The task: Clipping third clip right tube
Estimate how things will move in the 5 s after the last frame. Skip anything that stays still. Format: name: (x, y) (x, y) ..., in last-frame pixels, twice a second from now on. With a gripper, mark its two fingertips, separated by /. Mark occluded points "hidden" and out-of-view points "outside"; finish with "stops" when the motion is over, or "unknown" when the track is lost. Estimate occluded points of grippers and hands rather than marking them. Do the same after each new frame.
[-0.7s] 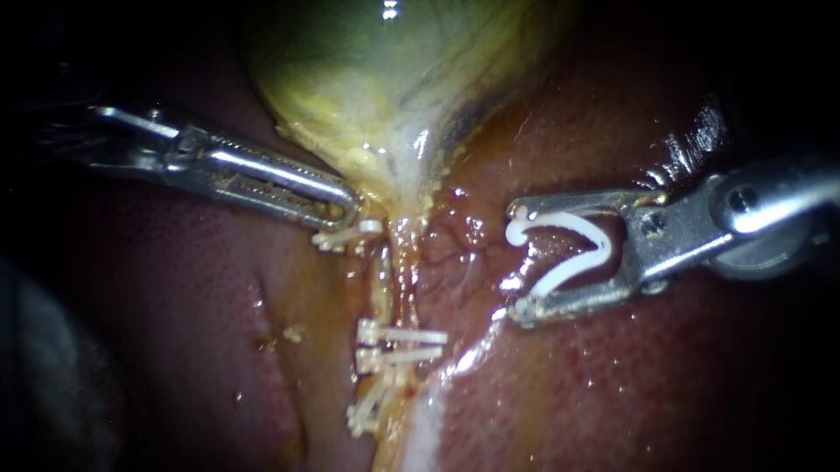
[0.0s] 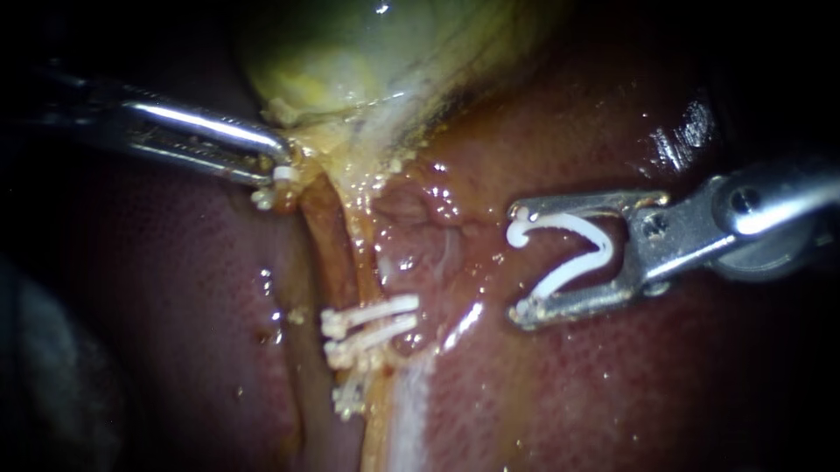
white surgical clip: (562, 256) (512, 245) (462, 234) (419, 235) (379, 244) (338, 245) (319, 236) (309, 226) (312, 220) (314, 199) (323, 185)
left gripper: (294, 153)/(281, 182) (292, 154)/(279, 183) (291, 154)/(278, 184) (290, 155)/(277, 185) (290, 155)/(277, 185) (289, 154)/(276, 184) (283, 149)/(270, 179) (277, 144)/(265, 174) stops
right gripper: (511, 211)/(512, 316) (466, 204)/(458, 301) (421, 197)/(405, 286) (377, 203)/(359, 283) (333, 218)/(318, 287) (291, 221)/(277, 287) (271, 214)/(257, 273) (260, 206)/(245, 262) (258, 204)/(245, 261) (258, 187)/(248, 235) (266, 186)/(259, 216)

